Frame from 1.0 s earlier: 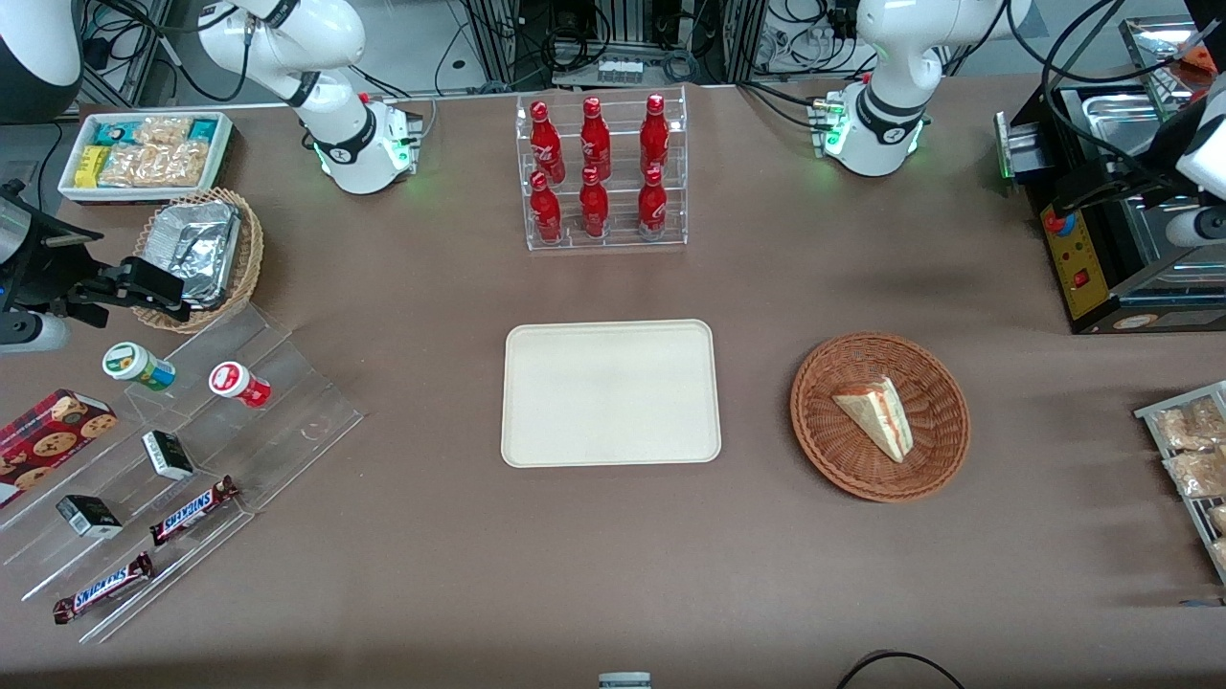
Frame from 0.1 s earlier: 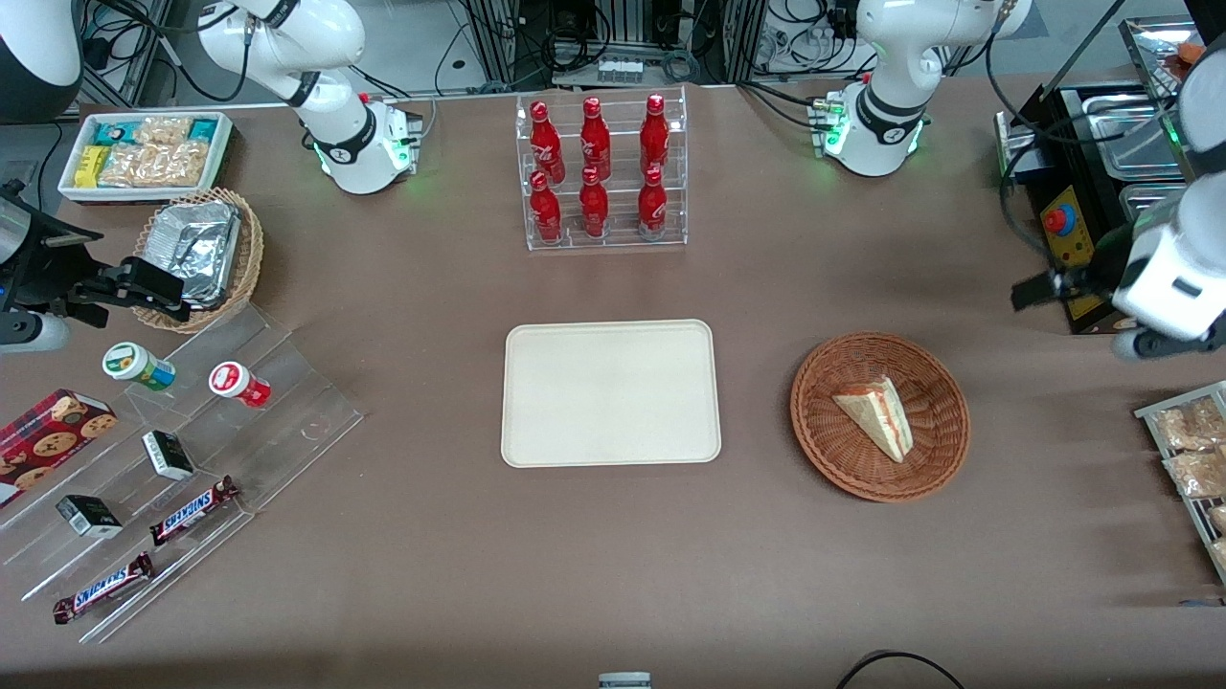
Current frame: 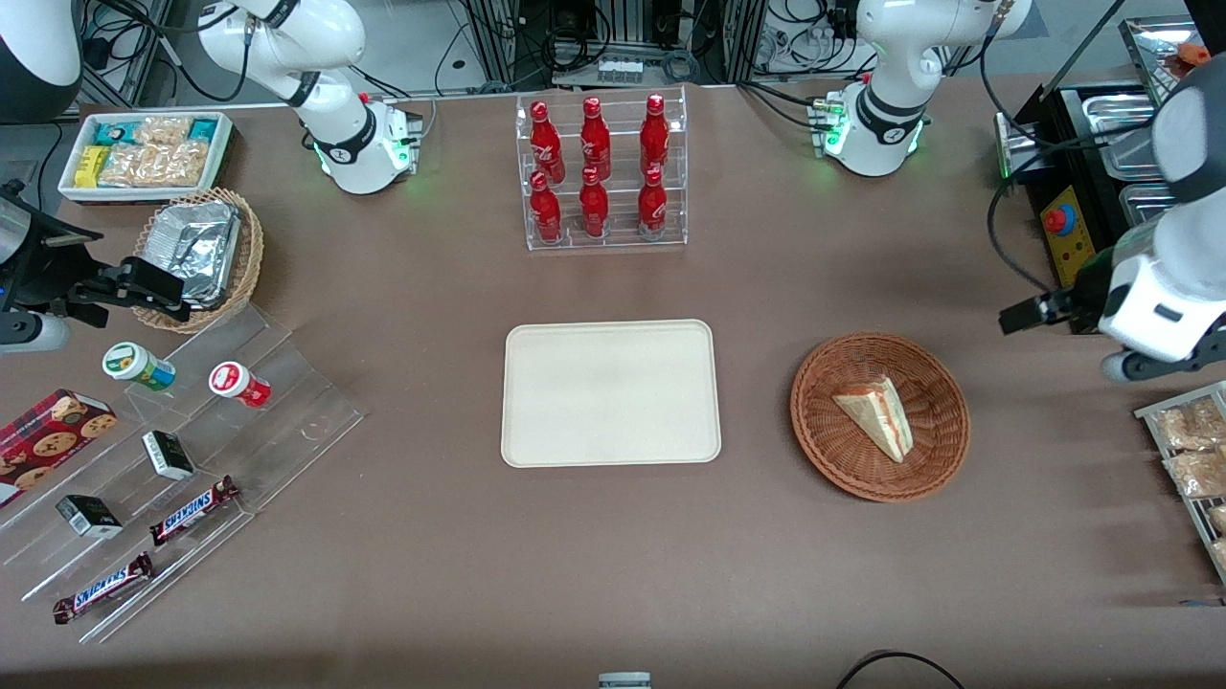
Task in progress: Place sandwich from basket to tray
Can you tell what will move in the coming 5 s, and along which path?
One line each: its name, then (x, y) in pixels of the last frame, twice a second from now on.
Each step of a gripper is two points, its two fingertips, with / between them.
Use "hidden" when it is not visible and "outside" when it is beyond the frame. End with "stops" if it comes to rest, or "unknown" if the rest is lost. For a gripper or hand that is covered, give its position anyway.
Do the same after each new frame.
triangular sandwich: (875, 415) (875, 415) (875, 415) (875, 415) (875, 415) (875, 415) (875, 415) (877, 414) (877, 394) (799, 395) (696, 389)
gripper: (1005, 327)/(1072, 308) (938, 383)/(986, 351) (894, 407)/(930, 370) (882, 415)/(917, 379) (870, 412)/(905, 376) (861, 409)/(897, 374) (857, 400)/(876, 383) (867, 395)/(872, 390) (871, 366)/(878, 361) (774, 340)/(780, 337) (681, 345)/(687, 343)

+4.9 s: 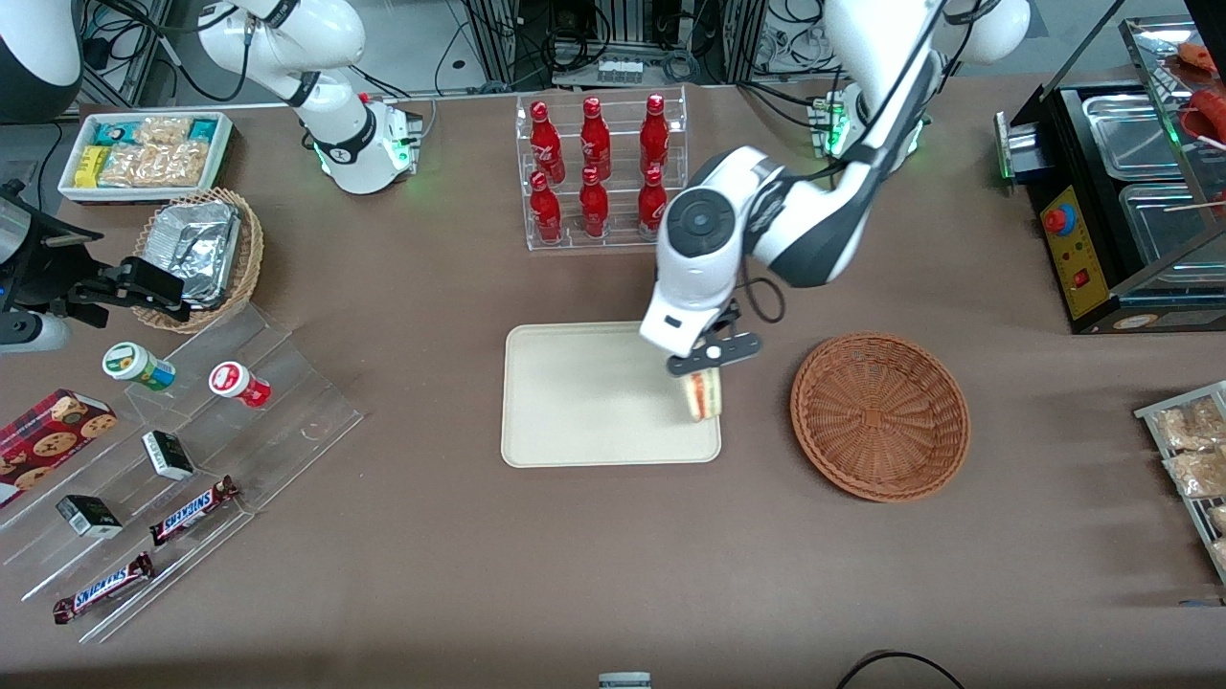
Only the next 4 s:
triangular sandwich: (703, 389) (657, 394) (649, 396) (642, 398) stops
gripper: (689, 342)/(695, 340) (648, 353)/(653, 352) (638, 356)/(644, 355) (636, 360)/(643, 359) (613, 366)/(654, 358) (668, 348)/(726, 326) (805, 313)/(869, 282) (956, 285)/(1028, 260) (1067, 270)/(1142, 254)

